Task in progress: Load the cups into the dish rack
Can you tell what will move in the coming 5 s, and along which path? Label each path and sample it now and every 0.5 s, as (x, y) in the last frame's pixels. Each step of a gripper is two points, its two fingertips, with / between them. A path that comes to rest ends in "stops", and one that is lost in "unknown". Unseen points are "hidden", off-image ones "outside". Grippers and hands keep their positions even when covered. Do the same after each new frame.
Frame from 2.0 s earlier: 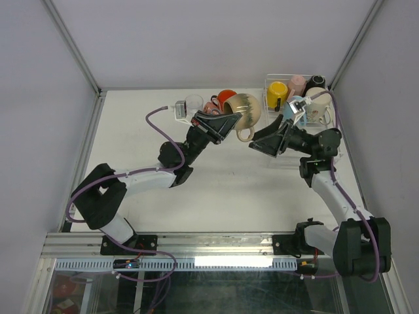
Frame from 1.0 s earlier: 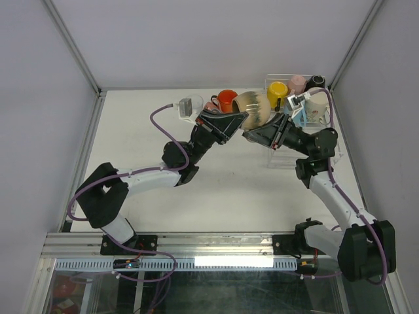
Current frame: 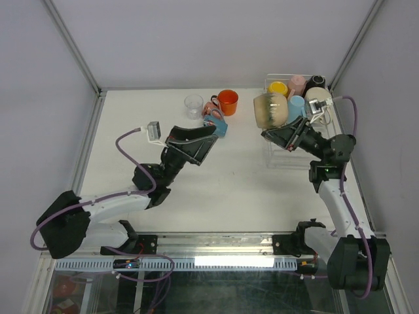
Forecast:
beige ceramic mug: (271, 111) (288, 105) (290, 108) (285, 113) (281, 120) (281, 121) (280, 122) (280, 124) (279, 122) (279, 119) (280, 119)
robot's left gripper: (214, 125)/(216, 133) (189, 107)/(204, 112) (173, 122)/(193, 129) stops
robot's right gripper: (263, 131)/(263, 131) (280, 124)/(282, 124) (290, 126)/(292, 125) (287, 129)/(290, 129) (287, 130)/(290, 129) (286, 129)/(289, 128) (285, 130)/(288, 129) (283, 137)/(289, 135) (286, 129)/(289, 128) (286, 125)/(290, 123) (283, 118)/(292, 115)

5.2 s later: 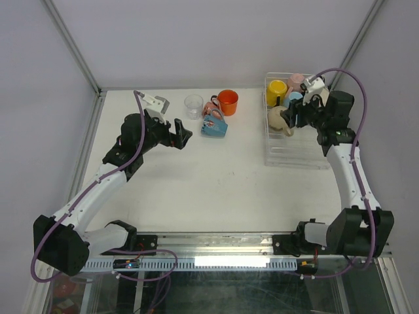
blue flower-print mug: (215, 126) (215, 126) (215, 126) (215, 126) (215, 126) (214, 127) (212, 132) (210, 138) (203, 134) (198, 140) (203, 148)
robot's left gripper: (172, 125)/(192, 132) (185, 129)/(201, 133) (196, 134)/(208, 132) (200, 122)/(209, 122) (208, 129)/(212, 129) (212, 129)/(212, 129) (207, 143)/(207, 143) (210, 149)/(210, 149) (208, 145)/(208, 145) (199, 150)/(199, 151) (199, 158)/(199, 158)
robot's right gripper: (280, 113)/(291, 107) (263, 147)/(271, 135) (262, 147)/(270, 135) (262, 147)/(270, 135) (262, 147)/(270, 134) (262, 147)/(270, 135) (262, 147)/(270, 135) (261, 148)/(269, 136) (255, 152)/(259, 143) (243, 156)/(244, 152) (231, 162)/(231, 164)

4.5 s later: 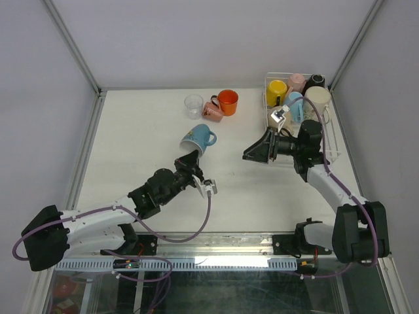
blue flower-print mug: (198, 140) (204, 148) (208, 153) (212, 158) (215, 163) (224, 149) (255, 130) (293, 115) (304, 118) (311, 121) (309, 124)
robot's left gripper: (198, 152)/(199, 152) (200, 158)/(199, 158) (207, 165)/(207, 166) (212, 171)/(212, 171) (212, 170)/(211, 171) (219, 171)/(215, 178) (221, 165)/(221, 180) (208, 136)/(223, 158) (190, 123)/(210, 139) (191, 127)/(211, 143) (192, 127)/(211, 143)
robot's right gripper: (243, 156)/(243, 152) (230, 163)/(230, 164) (226, 166)/(226, 168) (224, 171)/(223, 173) (224, 174)/(224, 175) (229, 163)/(229, 163) (253, 145)/(254, 145) (291, 128)/(293, 127) (309, 132)/(311, 132) (312, 131)/(314, 130) (310, 135)/(313, 135)

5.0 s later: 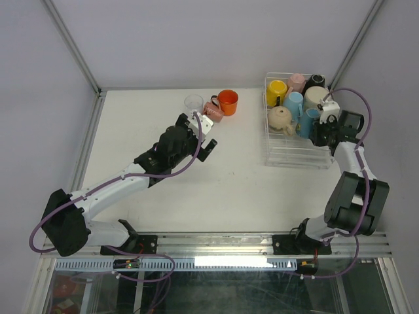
robot's left gripper: (192, 127)/(211, 143) (192, 127)/(211, 143) (192, 127)/(211, 143) (193, 127)/(212, 144) (193, 127)/(212, 144) (193, 127)/(212, 144) (190, 126)/(210, 141) (173, 112)/(190, 108) (169, 100)/(183, 89) (179, 94)/(191, 89) (181, 99)/(187, 98)
robot's right gripper: (310, 135)/(312, 135) (309, 136)/(311, 135) (309, 136)/(311, 135) (306, 136)/(313, 134) (309, 129)/(321, 125) (299, 121)/(314, 114) (278, 136)/(289, 127) (277, 137)/(288, 128) (274, 137)/(285, 127) stops

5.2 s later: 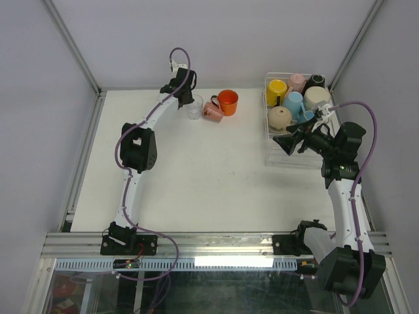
clear glass tumbler: (194, 107) (194, 106) (192, 119) (190, 136) (202, 156) (215, 159) (225, 153) (235, 146) (243, 147) (250, 145) (257, 142)
robot's left gripper: (183, 101)/(187, 100) (186, 104)/(187, 104) (179, 114)/(180, 114) (181, 134)/(182, 134) (195, 148)/(196, 148) (205, 148)/(206, 149) (213, 136)/(213, 136) (230, 141)/(230, 141) (237, 142)/(237, 142) (244, 141)/(244, 141) (249, 139)/(249, 139)
robot's right gripper: (274, 137)/(285, 127) (274, 137)/(285, 127) (274, 137)/(285, 127) (270, 141)/(279, 131) (254, 151)/(257, 142) (250, 158)/(251, 146) (251, 161)/(252, 145) (253, 155)/(255, 142) (251, 155)/(253, 144) (252, 154)/(254, 142) (255, 150)/(257, 139)

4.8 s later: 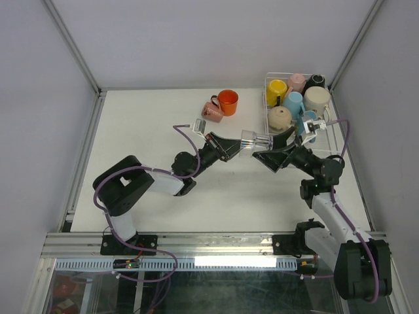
clear glass tumbler: (256, 143) (258, 141) (260, 141) (267, 135) (287, 122) (303, 120) (305, 129) (302, 136) (284, 137) (280, 136) (280, 136)
robot's left gripper: (248, 140)/(248, 140) (251, 139)/(250, 139) (248, 142)/(247, 139) (222, 151)/(223, 147) (198, 122)/(206, 124) (161, 138)/(182, 148) (160, 140)/(181, 150) stops
robot's right gripper: (253, 151)/(255, 140) (258, 146)/(259, 139) (259, 145)/(261, 138) (265, 138)/(269, 131) (281, 122)/(294, 118) (298, 119)/(314, 115) (299, 133)/(313, 129) (298, 140)/(312, 136) (281, 142)/(293, 136) (274, 139)/(286, 133) (271, 137)/(289, 128)

